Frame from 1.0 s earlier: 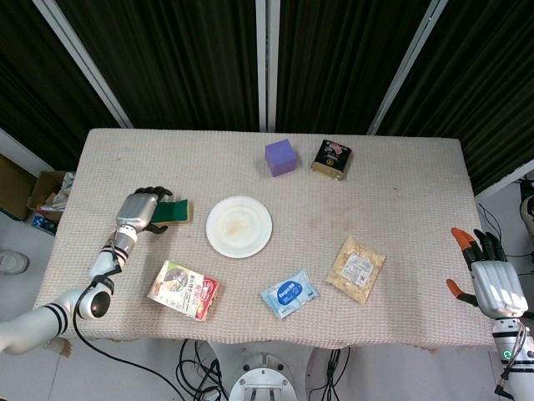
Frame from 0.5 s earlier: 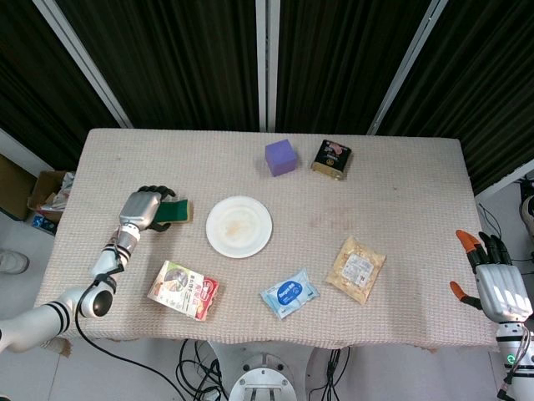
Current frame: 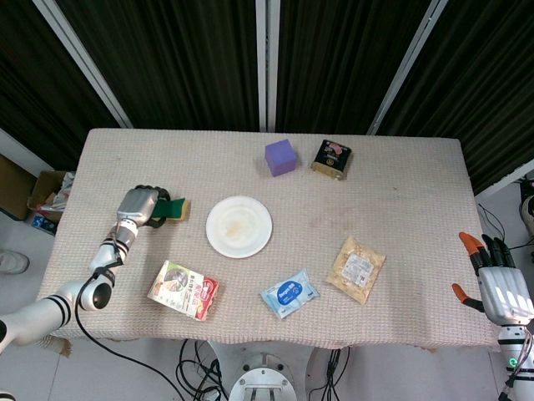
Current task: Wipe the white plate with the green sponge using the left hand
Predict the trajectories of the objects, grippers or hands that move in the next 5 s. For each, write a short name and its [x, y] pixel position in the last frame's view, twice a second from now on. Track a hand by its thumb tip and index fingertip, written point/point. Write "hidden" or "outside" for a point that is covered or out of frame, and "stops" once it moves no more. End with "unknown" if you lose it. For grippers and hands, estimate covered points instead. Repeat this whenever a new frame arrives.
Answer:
green and yellow sponge: [169, 209] [173, 209] [214, 216] [227, 223] [232, 225] [232, 223] [227, 219] [224, 215] [220, 211] [193, 216] [168, 232]
white round plate: [239, 226] [239, 226] [239, 226] [239, 226] [240, 227] [240, 227] [237, 226] [232, 224] [228, 222] stops
left robot hand: [164, 219]/[169, 200] [171, 216]/[174, 202] [210, 222]/[219, 209] [226, 228]/[231, 216] [231, 230]/[236, 217] [231, 228]/[236, 216] [226, 225]/[231, 211] [223, 221]/[229, 208] [218, 217]/[225, 204] [191, 224]/[197, 209] [157, 234]/[163, 208]

